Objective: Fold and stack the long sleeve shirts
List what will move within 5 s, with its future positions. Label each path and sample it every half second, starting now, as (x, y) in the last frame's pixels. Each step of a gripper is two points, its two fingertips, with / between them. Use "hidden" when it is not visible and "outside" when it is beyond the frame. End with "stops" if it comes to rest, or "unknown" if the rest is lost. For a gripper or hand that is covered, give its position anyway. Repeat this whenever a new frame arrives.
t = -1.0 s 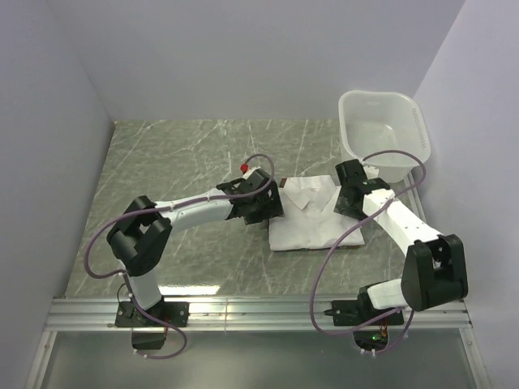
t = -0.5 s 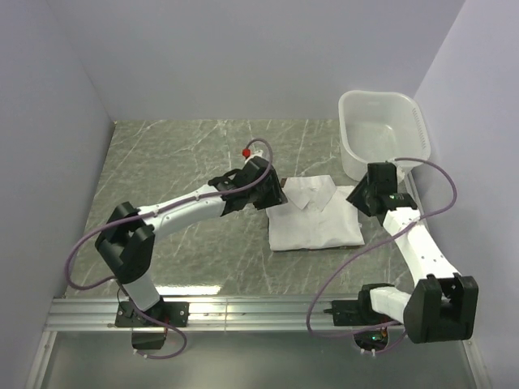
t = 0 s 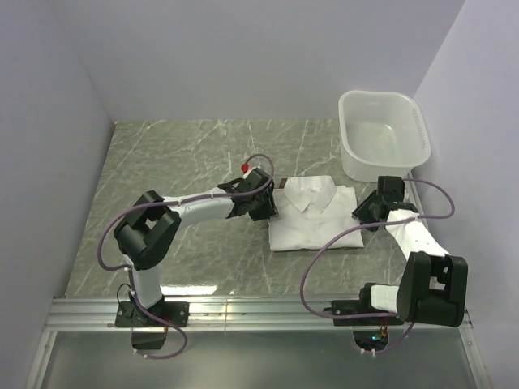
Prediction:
stack of folded shirts, white on top: (315, 214) (315, 214) (315, 214) (315, 214) (315, 214) (345, 216) (381, 215) (390, 215) stops
robot's left gripper: (270, 216)/(278, 214) (232, 192)/(255, 182) (162, 196)/(185, 182) (155, 205)/(177, 191) (154, 205)/(175, 191) (155, 204)/(176, 191) (155, 205)/(176, 191) (155, 205)/(176, 191) (135, 183)/(159, 167) (55, 198)/(87, 175) (60, 219)/(91, 197)
robot's right gripper: (354, 215)/(361, 222) (305, 190)/(322, 193) (257, 196)/(273, 194) (250, 207)/(264, 204) (246, 215)/(261, 215) (283, 222)/(299, 222) (324, 215)/(340, 218) (337, 209)/(353, 213) (347, 162)/(368, 171) (412, 199)/(442, 211) (408, 210)/(439, 222)

